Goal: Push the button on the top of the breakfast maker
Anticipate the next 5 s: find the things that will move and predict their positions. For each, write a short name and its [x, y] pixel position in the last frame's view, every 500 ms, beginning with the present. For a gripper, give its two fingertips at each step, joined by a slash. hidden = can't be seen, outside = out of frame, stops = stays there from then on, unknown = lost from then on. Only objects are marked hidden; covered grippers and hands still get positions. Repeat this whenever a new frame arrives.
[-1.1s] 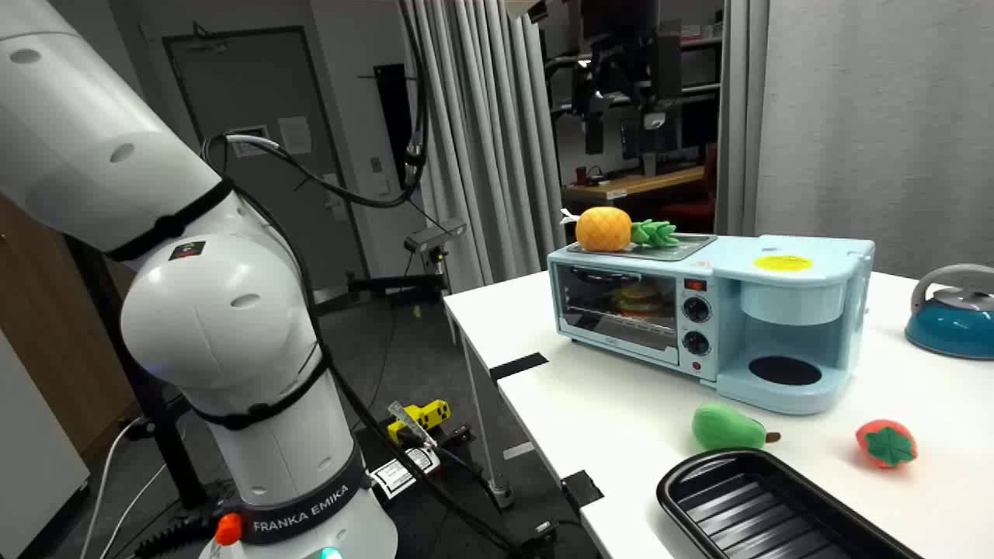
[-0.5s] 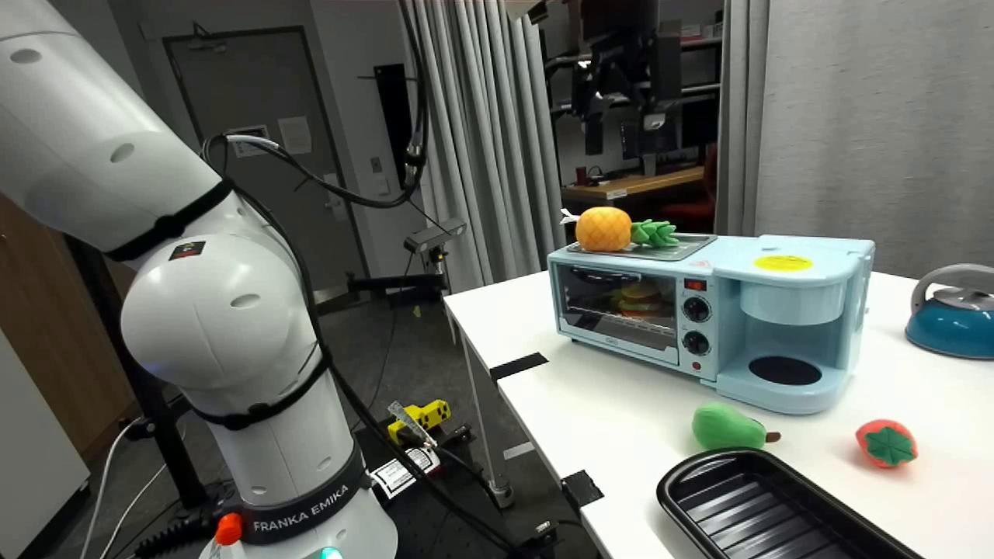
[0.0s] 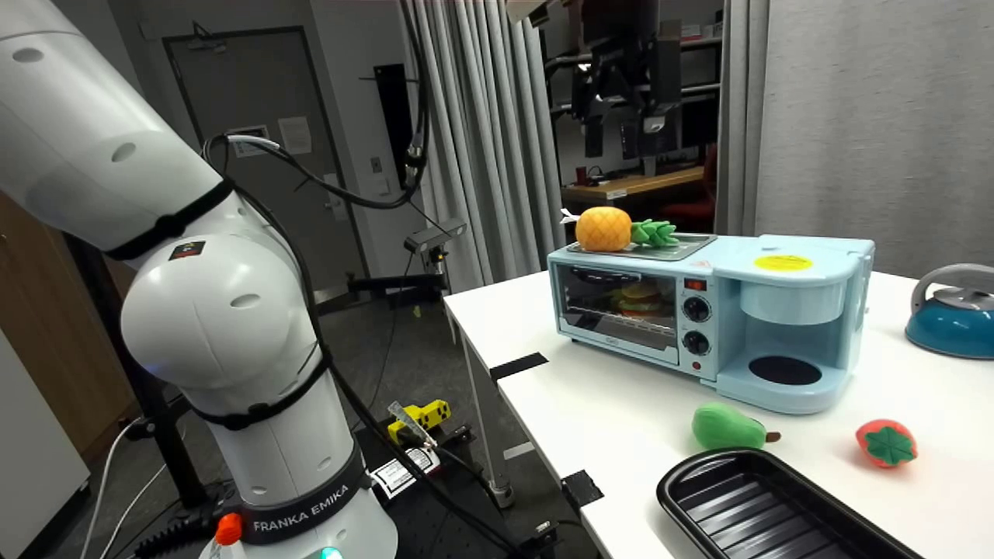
gripper: [647, 156]/[599, 157] [659, 163]/[611, 165] [707, 157]/[657, 160] [757, 164]/[707, 166] [770, 164]/[719, 166] [770, 169]/[719, 171] [771, 203]/[724, 201] [757, 227]/[737, 225] [755, 228]/[755, 228] [766, 233]/[765, 233] [777, 235]/[777, 235]

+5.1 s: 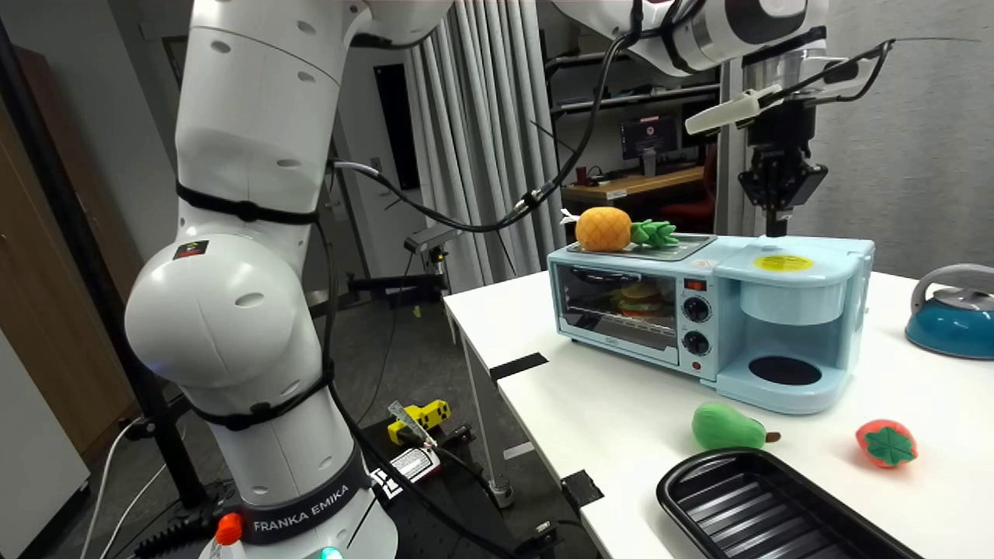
light blue swing-out filter basket: [797, 298] [797, 298] [806, 301] [818, 305] [829, 309] stops
gripper: [778, 236]/[777, 236] [778, 245]/[778, 245] [779, 247]/[778, 247] [779, 248]/[778, 248] [782, 249]/[781, 249] [773, 243]/[772, 243] [758, 204]/[748, 203] [775, 178]/[725, 179] [783, 167]/[714, 170] stops

